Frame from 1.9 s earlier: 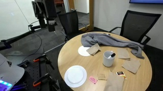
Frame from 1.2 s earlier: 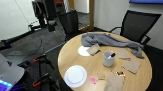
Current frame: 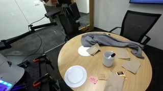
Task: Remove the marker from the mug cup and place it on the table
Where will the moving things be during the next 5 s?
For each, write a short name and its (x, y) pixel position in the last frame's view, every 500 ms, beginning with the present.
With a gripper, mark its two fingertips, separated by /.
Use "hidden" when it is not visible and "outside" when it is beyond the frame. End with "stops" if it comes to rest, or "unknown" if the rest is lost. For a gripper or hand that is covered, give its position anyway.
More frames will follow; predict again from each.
gripper: (79, 26)/(72, 24) (91, 29)/(85, 25) (101, 34)/(96, 28) (109, 41)/(103, 34) (114, 48)/(107, 41) (113, 54)/(107, 46) (114, 53)/(108, 46) (117, 55)/(111, 47) (117, 56)/(113, 51) (116, 56)/(114, 54) (116, 54)/(115, 53)

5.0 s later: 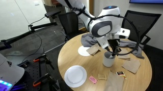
white marker with black cap: (110, 58) (111, 50) (107, 40) (100, 35) (89, 39) (82, 45) (81, 47) (80, 50) (79, 51) (79, 53) (80, 56)
gripper: (116, 54)/(115, 53) (119, 45)/(117, 43) (118, 32)/(115, 30) (107, 24)/(104, 23) (94, 31)/(93, 30) (88, 38)/(86, 37) (88, 39)/(86, 38) (87, 45)/(86, 44) (85, 48)/(84, 46) (84, 52)/(84, 50) (85, 56)/(85, 54)

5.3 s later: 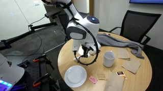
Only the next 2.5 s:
white marker with black cap: (80, 57) (79, 59) (78, 61) stops
gripper: (85, 57)/(85, 55) (85, 59)/(85, 57) (84, 60)/(84, 55) (84, 54)/(82, 47) (80, 47)/(78, 39) (76, 40)/(74, 33)

